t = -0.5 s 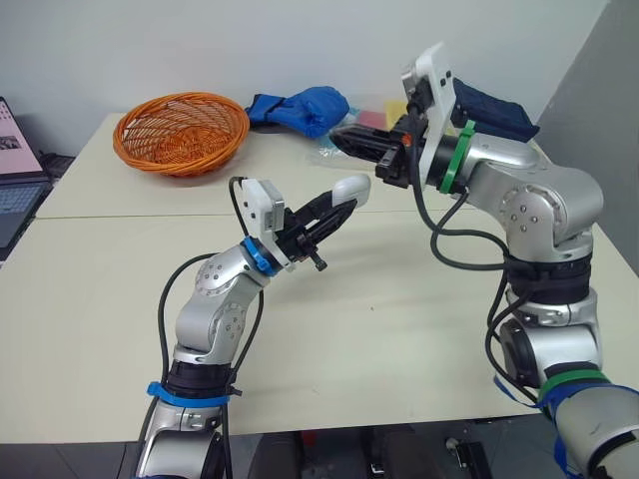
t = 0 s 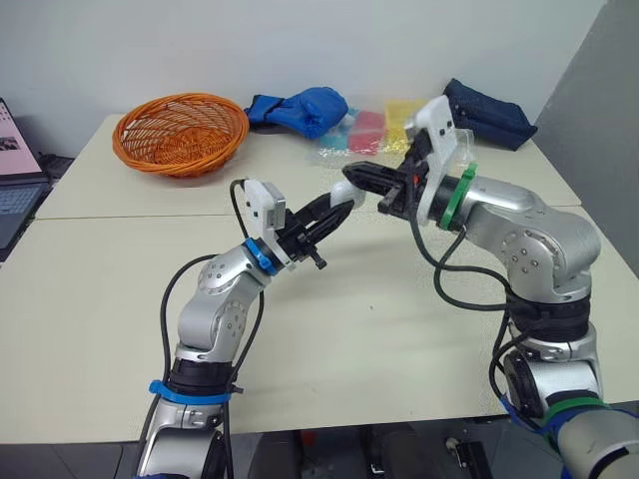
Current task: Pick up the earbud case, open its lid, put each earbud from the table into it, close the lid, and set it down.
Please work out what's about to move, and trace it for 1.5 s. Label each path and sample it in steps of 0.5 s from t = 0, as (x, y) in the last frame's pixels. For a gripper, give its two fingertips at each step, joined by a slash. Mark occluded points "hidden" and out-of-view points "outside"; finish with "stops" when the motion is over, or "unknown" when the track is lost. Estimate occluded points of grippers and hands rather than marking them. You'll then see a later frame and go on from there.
white earbud case: (347, 195) (322, 231) (321, 271) (313, 278)
left gripper: (353, 202)/(340, 192) (326, 236)/(320, 230) (326, 268)/(321, 273) (326, 268)/(318, 278)
right gripper: (344, 168)/(342, 173) (392, 193)/(382, 234) (393, 240)/(387, 288) (394, 237)/(387, 286)

